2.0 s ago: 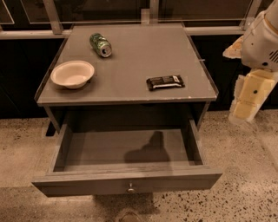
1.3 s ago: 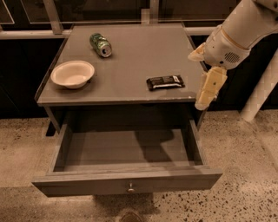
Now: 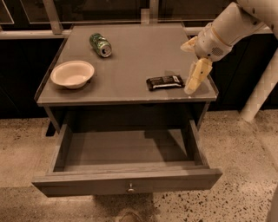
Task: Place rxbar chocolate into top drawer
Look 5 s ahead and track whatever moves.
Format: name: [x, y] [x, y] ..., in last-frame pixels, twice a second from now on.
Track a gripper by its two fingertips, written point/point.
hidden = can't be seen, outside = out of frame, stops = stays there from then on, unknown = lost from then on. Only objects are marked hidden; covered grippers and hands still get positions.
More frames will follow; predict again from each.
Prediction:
robot gripper: [188, 92]/[182, 48] [188, 93]/[183, 50] [182, 95]/[182, 56] [173, 97]/[174, 61] [163, 99]/[164, 66] [162, 99]/[164, 67] [161, 97]/[162, 68] [160, 95]/[161, 69] [158, 91]/[159, 73] [156, 88]/[156, 77] [156, 88]/[156, 77]

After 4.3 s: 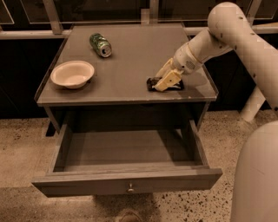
black rxbar chocolate bar: [165, 84] [165, 85] [163, 83] [164, 93] [168, 103] [172, 119] [175, 147] [175, 148] [169, 148] [168, 148] [167, 150]
robot gripper: [156, 88]/[156, 78] [156, 88]/[156, 77] [155, 85]/[153, 73] [158, 97]/[155, 82] [161, 107]/[160, 91] [164, 122]/[165, 106] [167, 150]/[170, 134] [167, 150]/[170, 137] [162, 150]/[165, 138] stops

